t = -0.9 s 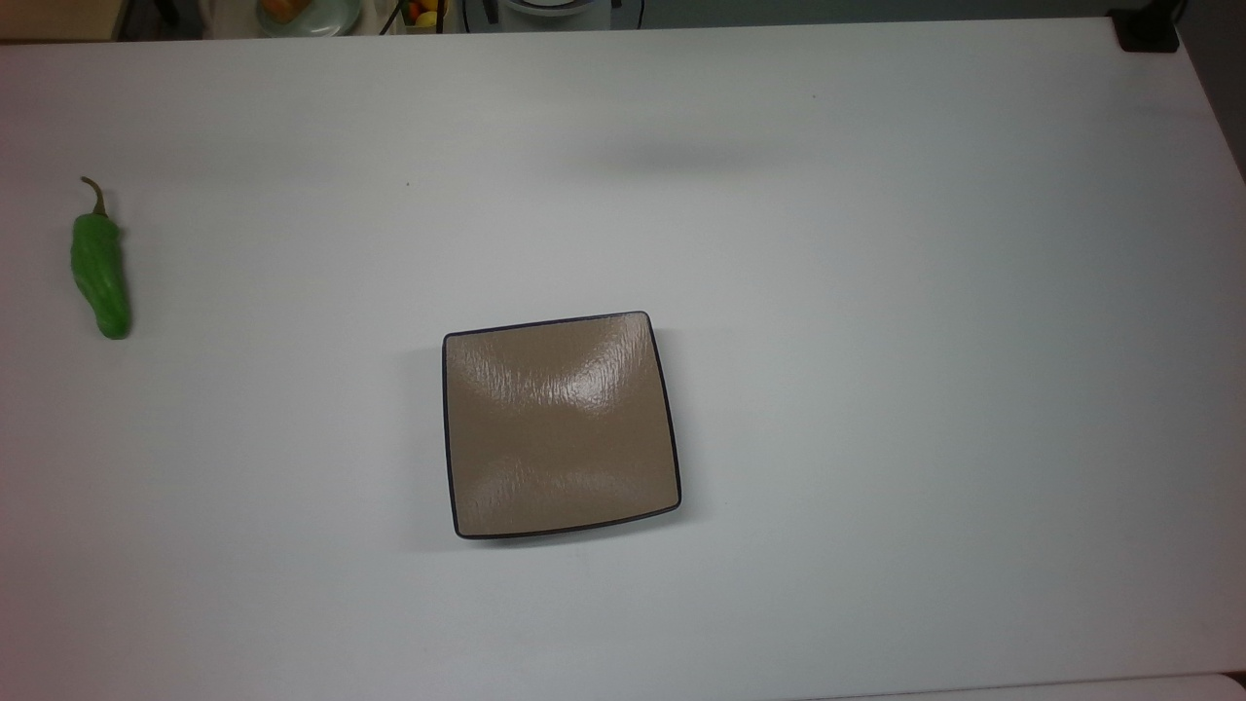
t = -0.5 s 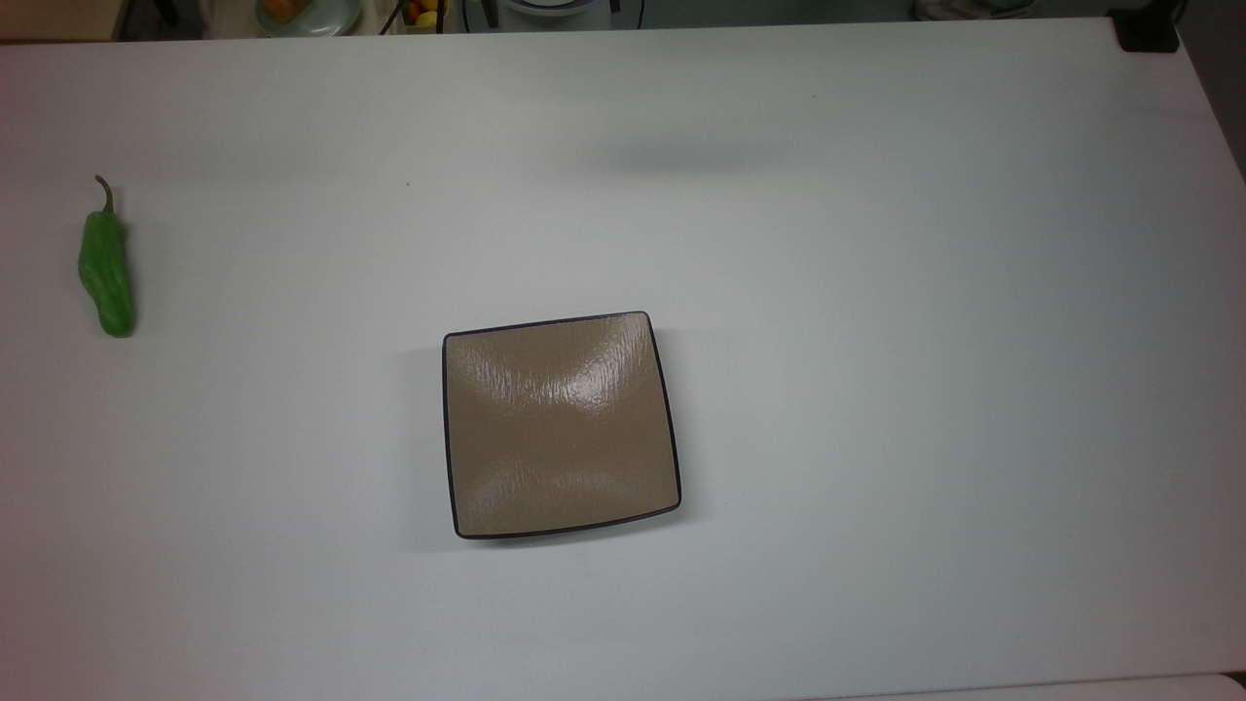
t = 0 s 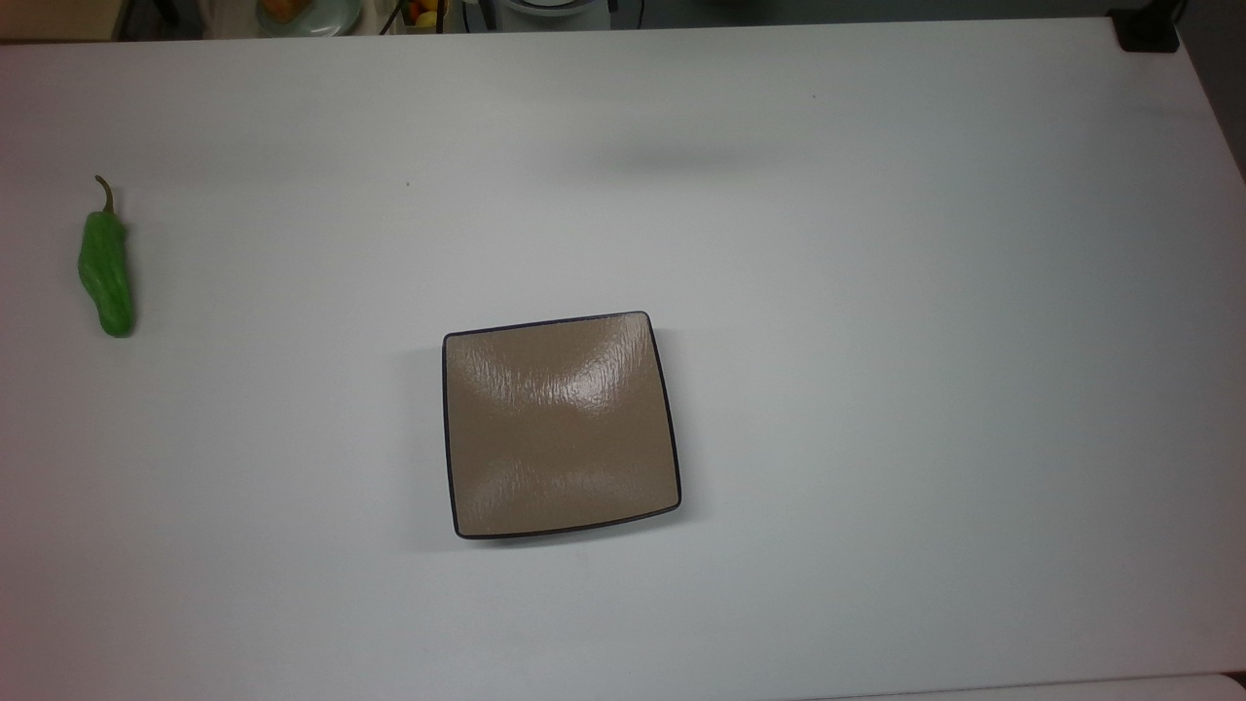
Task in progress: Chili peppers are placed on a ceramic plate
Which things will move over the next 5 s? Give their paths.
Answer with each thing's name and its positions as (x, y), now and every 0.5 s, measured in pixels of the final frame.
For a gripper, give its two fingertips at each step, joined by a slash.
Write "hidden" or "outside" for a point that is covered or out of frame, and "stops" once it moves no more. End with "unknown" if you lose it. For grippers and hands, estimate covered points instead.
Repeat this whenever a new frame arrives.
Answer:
green chili pepper: (105, 265) (105, 265) (105, 265) (105, 265) (105, 265) (105, 265) (105, 265) (98, 267) (106, 268) (214, 253) (370, 288)
gripper: (493, 21)/(604, 3) (366, 34)/(475, 9) (171, 86)/(278, 87) (58, 142)/(156, 159) (52, 193)/(144, 206) (61, 232)/(149, 244) (68, 246)/(143, 254) (88, 252)/(124, 254) (93, 253)/(129, 255) (194, 227)/(232, 228) (388, 250)/(424, 260)

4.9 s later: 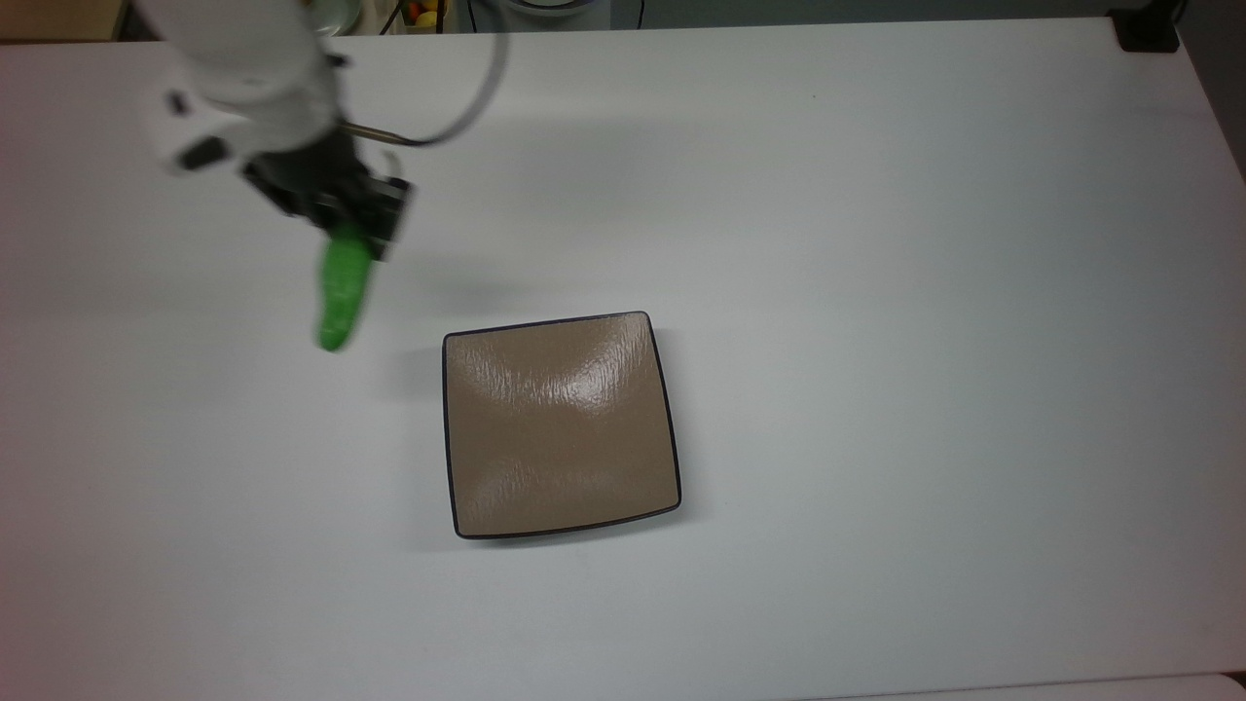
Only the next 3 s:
green chili pepper: (349, 273) (463, 356) (545, 421) (554, 439) stops
gripper: (344, 242)/(381, 251) (509, 316)/(543, 328) (546, 395)/(579, 408) (533, 392)/(605, 421) (511, 218)/(605, 244) outside/(604, 5) (492, 6)/outside

